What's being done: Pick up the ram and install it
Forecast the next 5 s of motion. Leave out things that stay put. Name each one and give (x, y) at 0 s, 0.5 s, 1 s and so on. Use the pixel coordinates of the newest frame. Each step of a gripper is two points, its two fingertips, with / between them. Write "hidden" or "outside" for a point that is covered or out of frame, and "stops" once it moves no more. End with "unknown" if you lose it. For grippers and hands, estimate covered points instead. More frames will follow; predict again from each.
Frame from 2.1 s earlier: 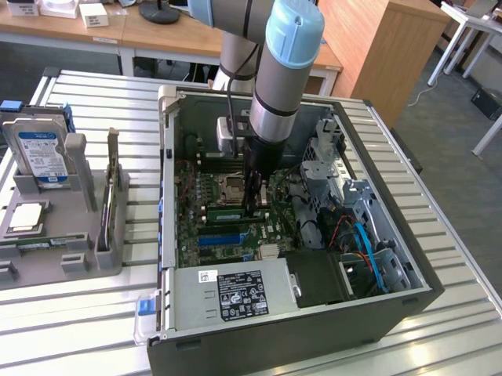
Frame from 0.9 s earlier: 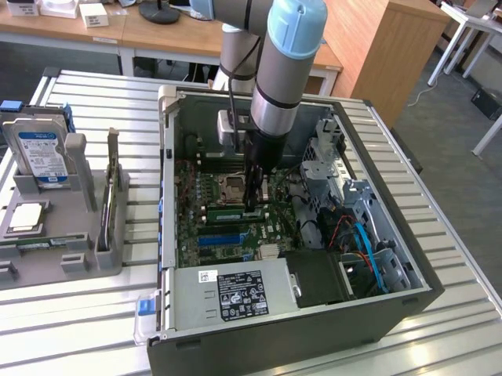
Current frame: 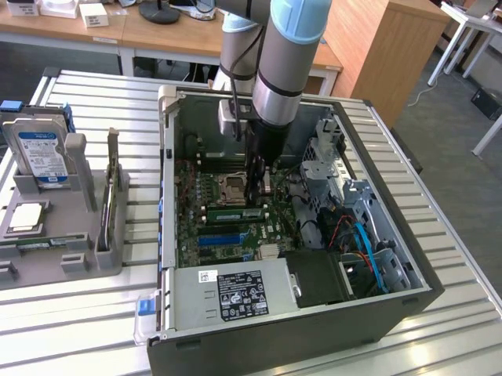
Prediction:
black robot gripper: (252, 205)/(251, 198) (252, 201)/(251, 194) (253, 198)/(252, 191) (253, 197)/(252, 190) stops

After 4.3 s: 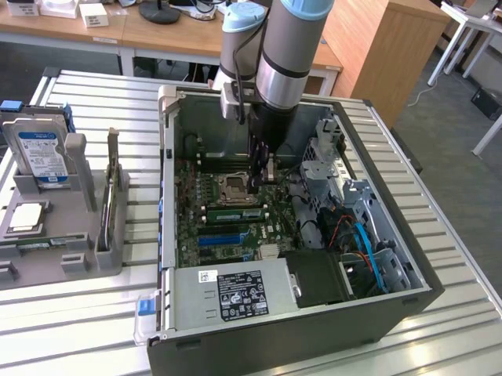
black robot gripper: (253, 193)/(253, 191) (255, 193)/(255, 191) (256, 193)/(256, 191) (258, 193)/(258, 191) (260, 193)/(260, 191) (262, 193)/(262, 191) (264, 193)/(264, 191) stops

